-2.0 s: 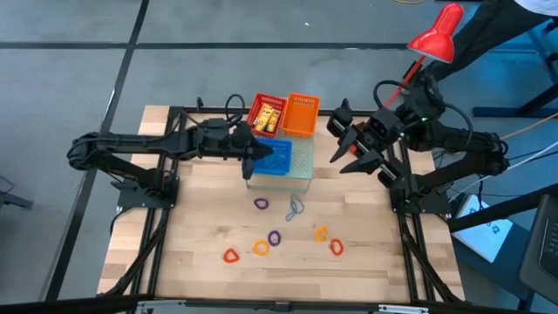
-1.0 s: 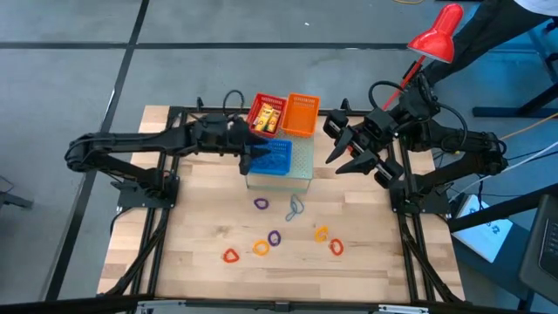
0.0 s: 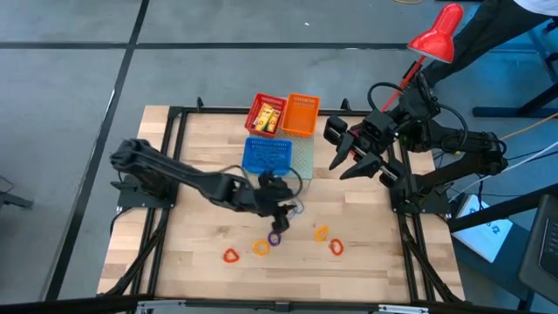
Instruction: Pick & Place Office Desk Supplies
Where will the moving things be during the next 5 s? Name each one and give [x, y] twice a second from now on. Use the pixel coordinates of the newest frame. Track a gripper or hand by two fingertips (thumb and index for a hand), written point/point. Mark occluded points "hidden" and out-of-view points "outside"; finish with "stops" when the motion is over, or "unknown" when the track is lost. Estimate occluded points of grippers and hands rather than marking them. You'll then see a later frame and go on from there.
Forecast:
light blue hair tie: [291, 211] hidden hidden hidden hidden hidden hidden hidden hidden [295, 182] hidden
human hand: outside outside outside [520, 11]/[514, 17] [521, 25]/[517, 33] outside outside outside outside [507, 3]/[500, 7] outside
robot's left gripper: [294, 197]/[297, 206] [282, 206]/[289, 211] [288, 215]/[295, 218] [286, 211]/[293, 215] [290, 213]/[296, 216] [290, 219]/[297, 222] [288, 224]/[289, 224] [297, 229]/[297, 230] [300, 211]/[300, 211] [293, 194]/[293, 194] [273, 165]/[273, 165]
robot's right gripper: [340, 177]/[329, 168] [347, 186]/[335, 180] [358, 195]/[345, 190] [356, 196]/[343, 191] [345, 189]/[334, 182] [338, 179]/[328, 173] [335, 177]/[325, 171] [335, 177]/[326, 171] [333, 175]/[324, 168] [329, 172]/[321, 164] [327, 169]/[319, 162]

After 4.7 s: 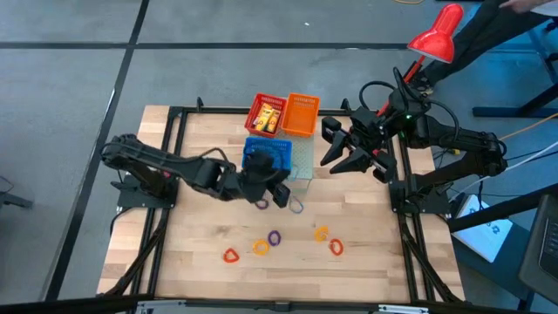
light blue hair tie: [292, 173] hidden hidden hidden hidden [273, 159] stops
human hand: [507, 3]/[500, 7] outside outside outside [507, 6]/[503, 11] [524, 29]/[521, 35] [525, 32]/[519, 38] [525, 32]/[519, 38] [528, 33]/[523, 40] [528, 33]/[523, 38] [532, 36]/[527, 42]
robot's left gripper: [289, 179]/[289, 179] [269, 158]/[269, 158] [272, 157]/[273, 158] [272, 155]/[278, 162] [273, 135]/[280, 143] [236, 175]/[242, 184] [213, 207]/[217, 214] [260, 222]/[263, 229] [288, 211]/[294, 217] [298, 221]/[302, 228] [301, 217]/[303, 227]
robot's right gripper: [329, 172]/[321, 164] [327, 169]/[319, 162] [327, 169]/[319, 162] [327, 169]/[319, 162] [312, 155]/[307, 150] [336, 141]/[328, 133] [343, 149]/[341, 143] [339, 151]/[338, 147] [348, 158]/[344, 153] [350, 168]/[345, 163] [348, 165]/[344, 159]

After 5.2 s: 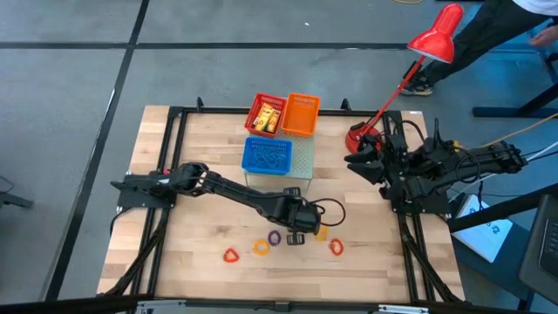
light blue hair tie: hidden hidden hidden hidden hidden [335, 193] [295, 166] [282, 160] [262, 155] [267, 154] [268, 155]
human hand: [534, 38]/[529, 44] [528, 39]/[523, 45] [534, 44]/[530, 50] [531, 36]/[526, 41] outside outside [521, 27]/[515, 33] [528, 41]/[524, 47] [521, 32]/[514, 37] stops
robot's left gripper: [300, 218]/[301, 228] [297, 213]/[297, 221] [296, 215]/[295, 223] [295, 220]/[294, 220] [307, 226]/[307, 226] [336, 214]/[336, 214] [292, 174]/[292, 174] [282, 166]/[282, 166] [263, 158]/[263, 158] [268, 150]/[268, 150] [273, 156]/[273, 156]

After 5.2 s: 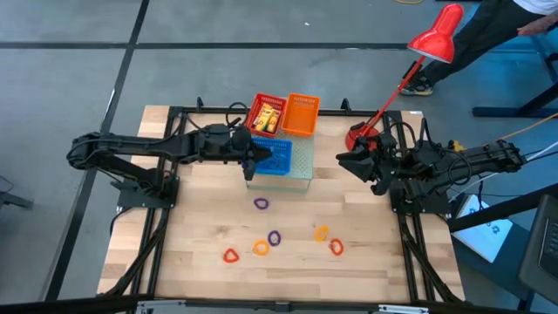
robot's left gripper: [273, 155]/[273, 157] [274, 152]/[275, 158] [241, 124]/[239, 132] [230, 190]/[231, 200] [220, 214]/[221, 225] [225, 214]/[225, 226] [225, 211]/[226, 223] [226, 213]/[226, 224] [226, 213]/[226, 224] [226, 213]/[226, 224] [230, 209]/[230, 220]
robot's right gripper: [338, 162]/[336, 157] [339, 163]/[336, 158] [336, 154]/[334, 149] [319, 167]/[317, 165] [310, 162]/[308, 160] [319, 169]/[314, 167] [323, 241]/[326, 234] [338, 253]/[343, 247] [337, 240]/[342, 236] [336, 245]/[341, 241] [329, 244]/[334, 239]

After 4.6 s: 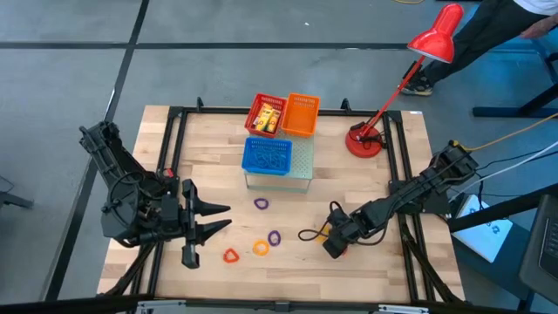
red-orange hair tie: [339, 247] [339, 246] [339, 246] hidden [344, 244] hidden hidden [290, 176] [289, 153] [291, 133] [295, 126]
robot's left gripper: [226, 212]/[227, 223] [230, 209]/[230, 220] [230, 209]/[230, 220] [230, 211]/[230, 222] [226, 206]/[226, 217] [227, 211]/[227, 222] [227, 211]/[227, 222] [227, 210]/[227, 222] [228, 223]/[224, 235] [199, 197]/[193, 205] [193, 181]/[187, 188]
robot's right gripper: [336, 245]/[341, 241] [327, 245]/[332, 241] [332, 246]/[338, 242] [335, 246]/[341, 243] [337, 241]/[343, 240] [339, 238]/[340, 237] [317, 232]/[317, 232] [297, 211]/[297, 211] [291, 148]/[291, 148] [294, 133]/[294, 133] [299, 124]/[299, 124]

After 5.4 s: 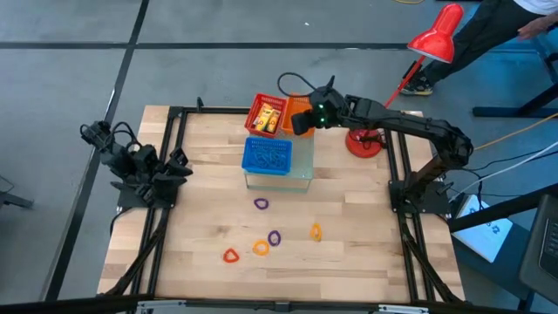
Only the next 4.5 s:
robot's right gripper: [301, 117]/[301, 117] [288, 125]/[296, 121] [301, 199]/[308, 192] [313, 237]/[322, 231] [316, 234]/[326, 231] [314, 237]/[322, 235] [306, 239]/[315, 237] [308, 238]/[318, 237] [323, 232]/[324, 232] [324, 231]/[324, 231]

